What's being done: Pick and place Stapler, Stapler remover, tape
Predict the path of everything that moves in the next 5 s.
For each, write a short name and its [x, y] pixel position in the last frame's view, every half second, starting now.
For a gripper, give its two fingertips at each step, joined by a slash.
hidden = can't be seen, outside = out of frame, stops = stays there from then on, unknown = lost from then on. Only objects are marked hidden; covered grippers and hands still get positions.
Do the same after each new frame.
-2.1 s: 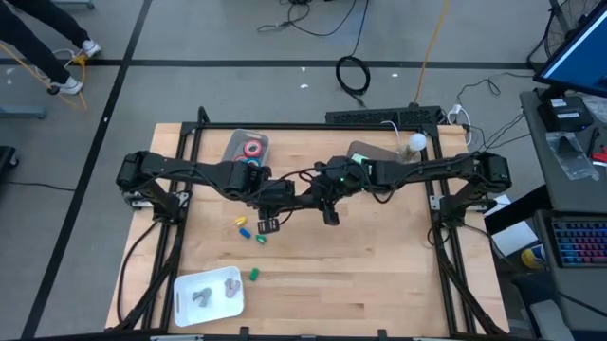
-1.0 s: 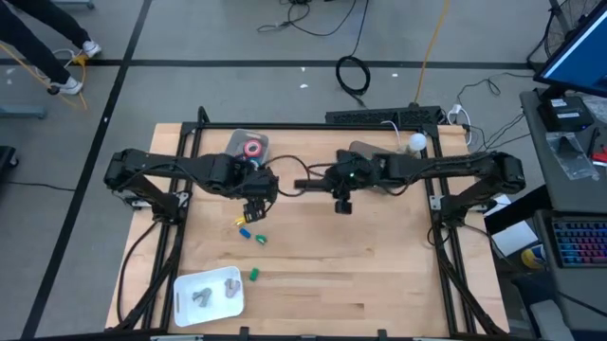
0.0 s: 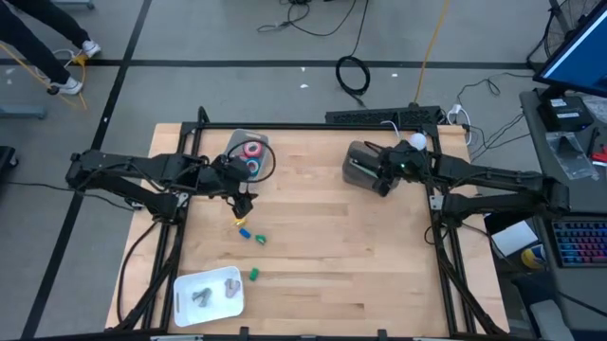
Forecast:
robot's right gripper: [372, 168]/[376, 162] [369, 174]/[373, 168] [369, 177]/[373, 171] [371, 176]/[375, 170] [369, 179]/[373, 172] [366, 180]/[370, 173] [366, 181]/[371, 173] [365, 180]/[371, 171] stops

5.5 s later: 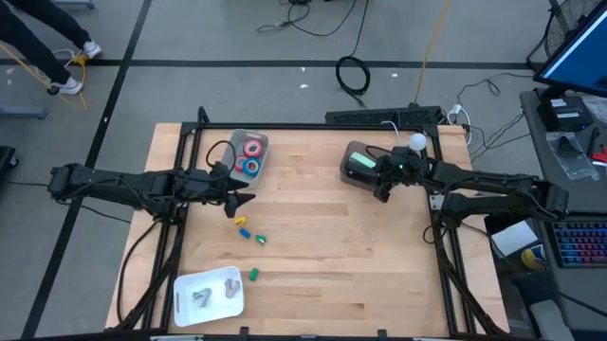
robot's left gripper: [250, 185]/[256, 195] [250, 186]/[256, 197] [250, 186]/[256, 197] [250, 186]/[256, 197] [254, 185]/[258, 194] [251, 211]/[255, 220] [232, 211]/[241, 221] [234, 210]/[243, 221] [235, 213]/[244, 224] stops
robot's right gripper: [369, 177]/[372, 170] [368, 179]/[371, 171] [362, 174]/[365, 166] [367, 181]/[368, 180] [380, 188]/[380, 187] [391, 185]/[391, 185] [389, 187]/[389, 187] stops

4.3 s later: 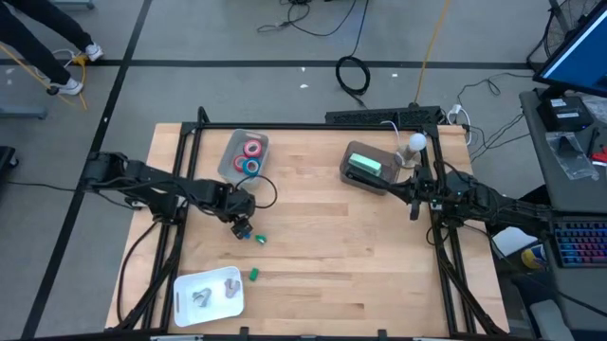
yellow staple remover: hidden hidden hidden hidden hidden hidden hidden [249, 209] [269, 193] [284, 184] [287, 182]
robot's left gripper: [233, 214]/[242, 226] [233, 214]/[242, 226] [234, 214]/[242, 227] [231, 216]/[239, 228] [232, 217]/[238, 226] [235, 220]/[237, 223] [236, 221]/[238, 223] [240, 212]/[242, 215] [270, 194]/[272, 197] [283, 186]/[284, 189] [284, 185]/[286, 188]
robot's right gripper: [386, 188]/[386, 188] [386, 188]/[386, 188] [386, 188]/[386, 188] [386, 188]/[386, 188] [386, 188]/[386, 188] [386, 188]/[386, 188] [386, 186]/[386, 186] [386, 186]/[386, 186] [369, 185]/[369, 184] [335, 191]/[335, 185] [309, 189]/[309, 177]

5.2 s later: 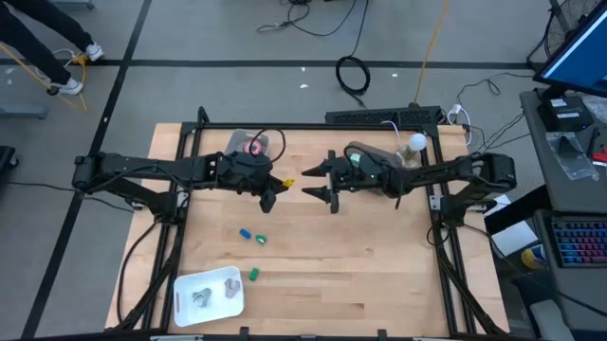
yellow staple remover: [288, 182] [290, 181] [290, 182] [290, 181] [290, 180] [291, 179] [291, 179] [318, 169] hidden hidden hidden
robot's left gripper: [286, 185]/[288, 187] [289, 184]/[290, 187] [289, 184]/[290, 187] [289, 184]/[290, 187] [289, 184]/[290, 187] [288, 184]/[290, 187] [287, 183]/[290, 191] [272, 192]/[277, 202] [271, 185]/[276, 196] stops
robot's right gripper: [302, 189]/[302, 175] [291, 188]/[291, 172] [289, 189]/[288, 175] [289, 185]/[289, 176] [289, 183]/[289, 179] [289, 182]/[289, 179] [289, 182]/[289, 179] [313, 172]/[314, 168] [366, 163]/[367, 160] [384, 165]/[386, 162] [389, 172]/[390, 170]

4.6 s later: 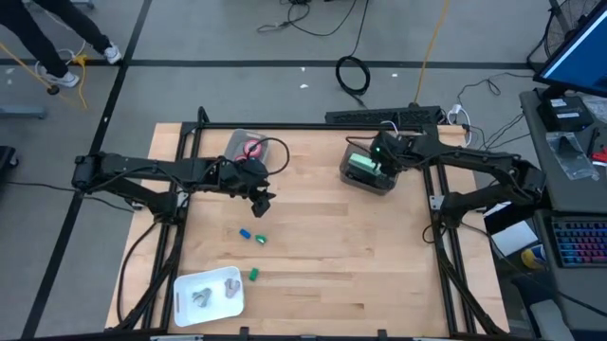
robot's left gripper: [270, 185]/[275, 195] [269, 183]/[275, 193] [269, 183]/[275, 193] [269, 183]/[275, 193] [259, 187]/[264, 198] [245, 201]/[246, 214] [243, 218]/[242, 231] [245, 223]/[242, 236] [245, 227]/[242, 239] [245, 229]/[243, 238] [244, 234]/[243, 239]
robot's right gripper: [385, 167]/[387, 164] [388, 173]/[389, 170] [387, 174]/[389, 169] [385, 173]/[388, 167] [382, 164]/[386, 159] [385, 153]/[388, 149] stops

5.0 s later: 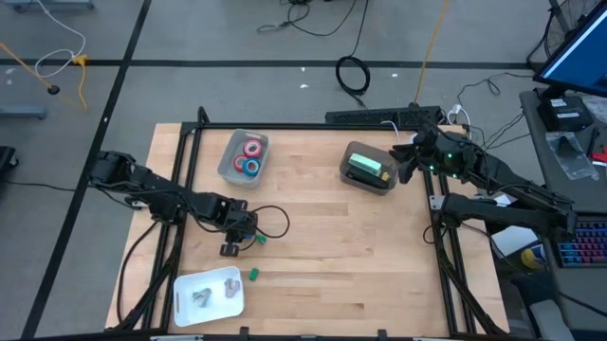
blue staple remover: hidden hidden [291, 209] [301, 192] [308, 179] [309, 178] [310, 178] stops
robot's left gripper: [244, 234]/[243, 239] [248, 233]/[247, 238] [271, 221]/[271, 226] [305, 189]/[306, 194] [308, 178]/[310, 183] [308, 177]/[310, 183] [310, 177]/[311, 182] [315, 180]/[316, 185] stops
robot's right gripper: [390, 152]/[393, 148] [389, 152]/[392, 149] [363, 176]/[363, 173] [343, 186]/[342, 181] [326, 184]/[324, 172] [313, 183]/[312, 167] [313, 183]/[311, 170] [312, 181]/[311, 170] [313, 183]/[312, 173] stops

